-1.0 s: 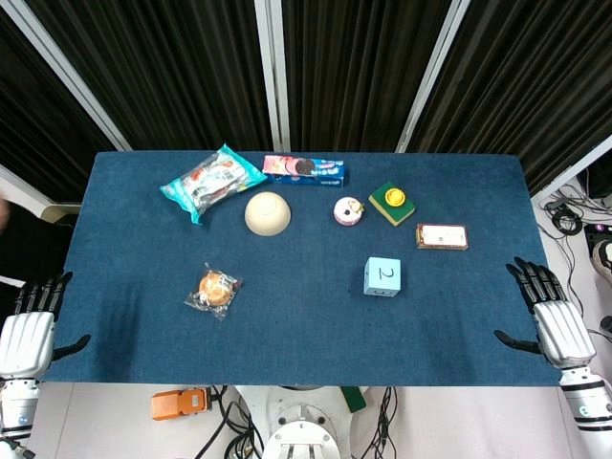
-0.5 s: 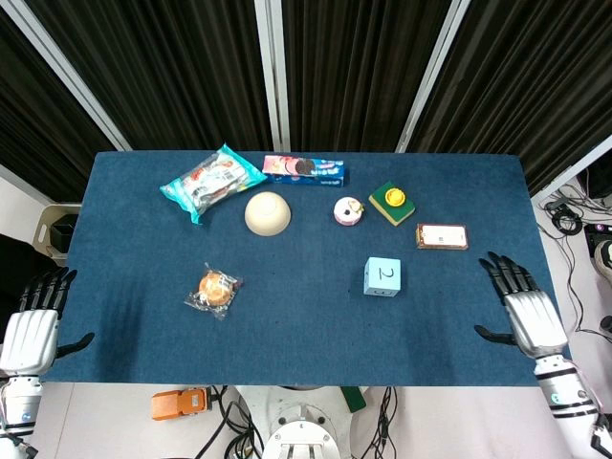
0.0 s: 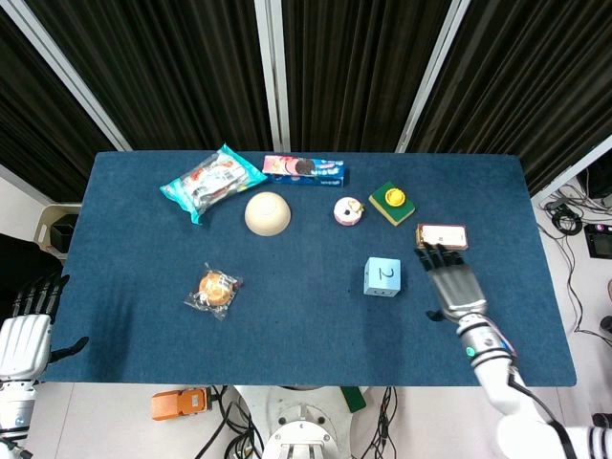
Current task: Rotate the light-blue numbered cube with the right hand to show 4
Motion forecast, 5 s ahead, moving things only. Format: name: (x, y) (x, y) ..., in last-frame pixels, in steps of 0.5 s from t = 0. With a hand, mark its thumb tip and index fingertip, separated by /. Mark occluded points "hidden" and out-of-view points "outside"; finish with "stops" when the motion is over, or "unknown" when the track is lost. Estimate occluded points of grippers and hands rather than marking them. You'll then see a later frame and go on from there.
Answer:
light-blue numbered cube: (382, 276) (382, 276) (382, 276) (377, 270) (371, 268) (379, 274) (388, 276) (390, 276) (390, 276) (388, 274) (380, 266)
right robot hand: (427, 313)/(415, 250) (379, 307)/(365, 249) (376, 297)/(366, 250) (369, 288)/(368, 243) (365, 283)/(367, 245) (377, 289)/(377, 252) (397, 298)/(393, 243) (406, 299)/(398, 241) (383, 301)/(378, 249) (378, 294)/(376, 249) (373, 282)/(376, 242)

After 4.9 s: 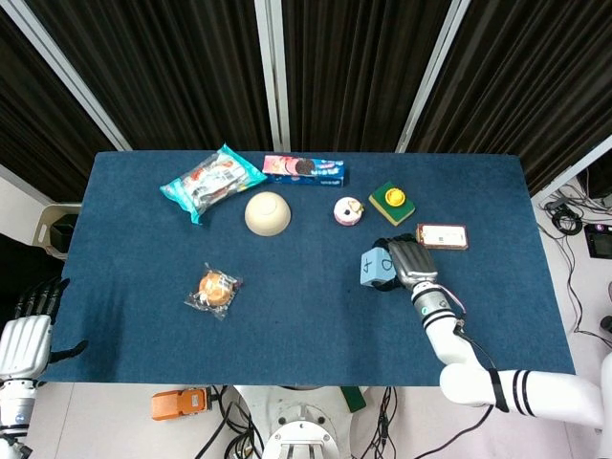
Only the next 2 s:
right robot hand: (373, 284)/(375, 243) (375, 276)/(379, 239) (368, 285)/(371, 249) (380, 291)/(384, 241) (436, 290)/(443, 234)

